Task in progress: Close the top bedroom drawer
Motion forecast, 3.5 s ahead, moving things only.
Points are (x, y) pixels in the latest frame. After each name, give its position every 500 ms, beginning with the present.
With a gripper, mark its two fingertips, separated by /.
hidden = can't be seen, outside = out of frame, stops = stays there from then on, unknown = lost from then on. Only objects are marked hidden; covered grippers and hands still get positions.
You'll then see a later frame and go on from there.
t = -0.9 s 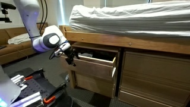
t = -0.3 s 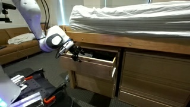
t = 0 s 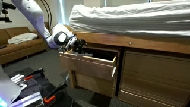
gripper: (85, 53)/(87, 47) (81, 55)/(84, 48) (75, 54)/(79, 48) (74, 54)/(78, 48) (68, 54)/(73, 49) (60, 57)/(65, 53) (57, 61)/(61, 58) (63, 68)/(66, 64)

